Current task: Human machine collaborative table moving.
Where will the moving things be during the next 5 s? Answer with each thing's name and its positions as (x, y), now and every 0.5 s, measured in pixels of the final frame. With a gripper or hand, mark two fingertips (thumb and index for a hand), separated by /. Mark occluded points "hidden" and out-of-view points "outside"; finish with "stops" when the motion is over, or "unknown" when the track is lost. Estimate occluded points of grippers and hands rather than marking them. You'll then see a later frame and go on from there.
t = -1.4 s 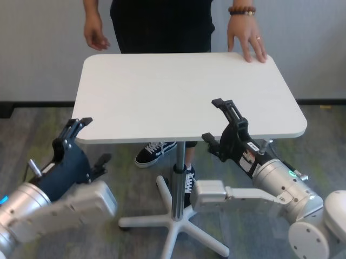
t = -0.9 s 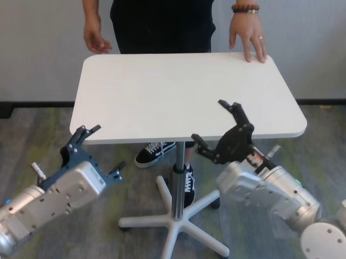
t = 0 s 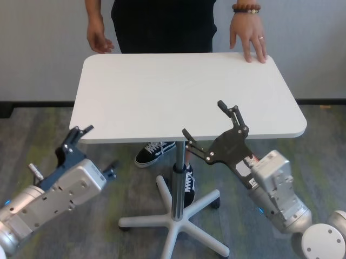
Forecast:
right gripper: (183, 129)/(219, 101) (181, 132)/(216, 103) (181, 132)/(215, 103) (181, 132)/(215, 103) (181, 132)/(215, 103) (181, 132)/(215, 103) (181, 132)/(215, 103) (181, 132)/(215, 103) (181, 132)/(215, 103) (181, 132)/(215, 103) (194, 131)/(229, 104)
hand on the left: (114, 47)/(110, 52) (113, 50)/(109, 53) (115, 52)/(110, 56) (112, 52)/(108, 56) (107, 53)/(103, 58) (103, 54)/(98, 60) (105, 56)/(100, 62) (106, 56)/(101, 62) (107, 56)/(102, 61) (110, 54)/(104, 59) (113, 52)/(107, 57)
hand on the right: (231, 48)/(249, 62) (232, 49)/(250, 63) (232, 49)/(251, 63) (233, 50)/(251, 63) (237, 52)/(253, 65) (240, 54)/(256, 66) (239, 58)/(255, 66) stops

